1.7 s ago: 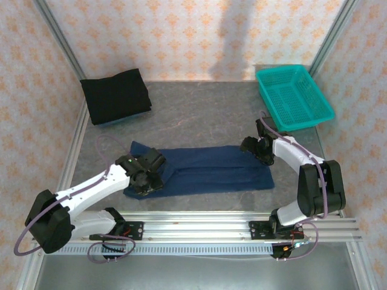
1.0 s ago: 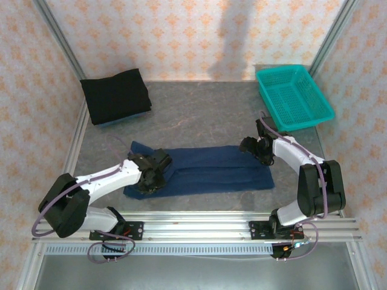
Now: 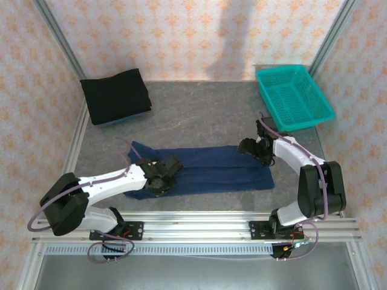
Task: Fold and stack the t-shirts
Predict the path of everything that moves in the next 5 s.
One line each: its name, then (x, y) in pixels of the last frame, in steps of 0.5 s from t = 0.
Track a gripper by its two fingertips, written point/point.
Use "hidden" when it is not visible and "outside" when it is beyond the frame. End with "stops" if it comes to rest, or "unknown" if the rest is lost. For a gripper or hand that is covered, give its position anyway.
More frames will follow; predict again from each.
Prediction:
navy t-shirt with cartoon mouse print: (198, 171) (198, 171) (198, 171) (200, 168) (208, 155) (207, 141) (194, 141) (188, 144) stops
robot's left gripper: (167, 187)/(168, 187) (153, 174)/(166, 166) (136, 168)/(141, 164) (145, 172)/(145, 172) (169, 131)/(169, 131) (186, 101)/(187, 100) (185, 95)/(186, 94) (179, 88)/(189, 81) (145, 106)/(160, 99) (143, 189)/(157, 183) (153, 199)/(163, 194)
robot's right gripper: (242, 151)/(259, 159) (242, 144)/(258, 151) (251, 141)/(255, 142) (256, 164)/(256, 164) (256, 169)/(256, 169) (229, 178)/(229, 178) (191, 184)/(191, 184) (180, 181)/(189, 188) (203, 180)/(216, 185) (196, 195)/(207, 198) (196, 195)/(206, 198)

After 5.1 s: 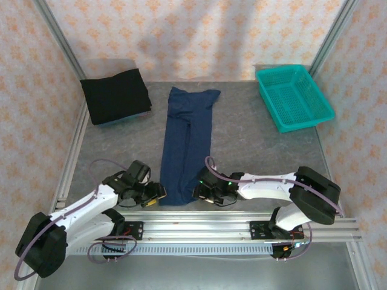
navy t-shirt with cartoon mouse print: (187, 145) (188, 145) (188, 146) (188, 148) (189, 136) (191, 129) (191, 126) stops
robot's left gripper: (156, 200)/(164, 195) (161, 201)/(163, 199) (166, 195)/(166, 195) (160, 200)/(160, 200) (167, 172)/(167, 172) (168, 132)/(168, 132) (169, 120)/(169, 120) (169, 115)/(170, 114) (159, 78)/(167, 70) (156, 153)/(167, 146) (162, 156)/(171, 149)
robot's right gripper: (197, 195)/(206, 198) (202, 197)/(206, 198) (204, 197)/(204, 197) (206, 203)/(206, 203) (211, 170)/(211, 170) (213, 140)/(213, 140) (212, 127)/(212, 127) (208, 119)/(210, 121) (216, 75)/(224, 86) (211, 144)/(221, 152) (206, 149)/(214, 156)

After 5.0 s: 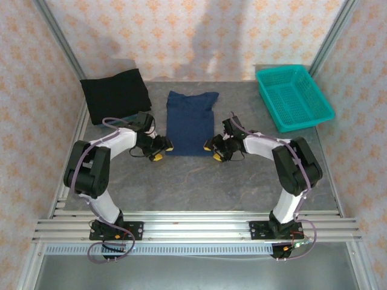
navy t-shirt with cartoon mouse print: (190, 123) (190, 123) (188, 129) (186, 148) (186, 156) (185, 152) (184, 149) (184, 145) (183, 141) stops
robot's left gripper: (162, 156)/(171, 149) (171, 147)/(173, 146) (168, 150)/(168, 150) (164, 174)/(164, 174) (160, 165)/(160, 165) (159, 143)/(159, 143) (161, 137)/(161, 137) (155, 109)/(163, 103) (123, 94)/(139, 85) (142, 143)/(159, 138) (153, 140)/(169, 138)
robot's right gripper: (206, 149)/(214, 156) (208, 152)/(210, 154) (210, 153)/(210, 153) (203, 184)/(203, 184) (205, 173)/(205, 173) (210, 146)/(210, 146) (211, 138)/(211, 138) (208, 104)/(217, 112) (217, 118)/(233, 127) (209, 144)/(225, 151) (211, 145)/(226, 153)

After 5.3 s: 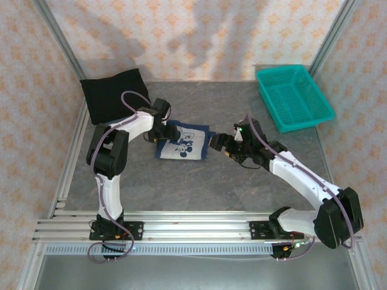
navy t-shirt with cartoon mouse print: (183, 140) (184, 139) (178, 118) (164, 89) (146, 83) (137, 69) (130, 75) (125, 93) (120, 93) (118, 95) (117, 95)
robot's left gripper: (158, 139)/(174, 137) (171, 137)/(173, 136) (168, 113)/(168, 113) (161, 82)/(162, 82) (145, 73)/(145, 73) (138, 64)/(138, 64) (119, 58)/(119, 58) (112, 97)/(112, 97) (106, 90)/(106, 90) (100, 97)/(102, 96) (81, 90)/(93, 82)
robot's right gripper: (211, 144)/(225, 152) (212, 143)/(226, 151) (212, 137)/(225, 145) (213, 137)/(226, 145) (211, 136)/(225, 144) (207, 134)/(221, 142) (203, 132)/(217, 141) (202, 132)/(215, 140) (201, 132)/(215, 141) (200, 131)/(214, 140) (199, 129)/(214, 138)

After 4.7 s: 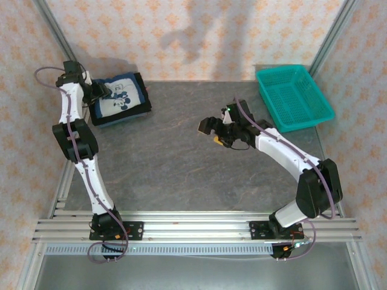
robot's left gripper: (97, 99)/(106, 93) (69, 80)/(83, 69) (110, 76)/(113, 74) (115, 93)/(120, 90) (92, 61)/(104, 52) (80, 125)/(98, 114) (93, 151)/(109, 142) (100, 148)/(116, 139) (83, 92)/(95, 83) (99, 91)/(103, 87) (86, 95)/(90, 91)
robot's right gripper: (200, 130)/(214, 139) (201, 128)/(215, 137) (206, 133)/(220, 142) (208, 137)/(222, 145) (218, 137)/(235, 144) (261, 138)/(281, 149) (271, 149)/(292, 158) (267, 138)/(287, 147) (250, 122)/(269, 128) (246, 128)/(263, 134) (246, 128)/(264, 134)

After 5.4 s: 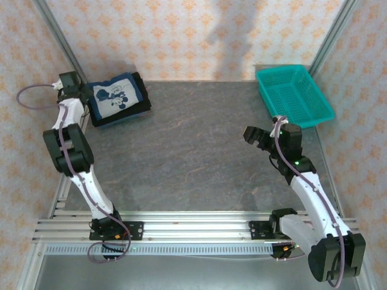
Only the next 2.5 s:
robot's left gripper: (77, 100)/(85, 90) (96, 129)/(110, 120) (100, 143)/(117, 136) (112, 137)/(130, 133) stops
robot's right gripper: (248, 129)/(266, 135) (254, 141)/(273, 147) (268, 140)/(288, 149) (265, 136)/(285, 143) (267, 132)/(286, 139) (268, 132)/(287, 139)

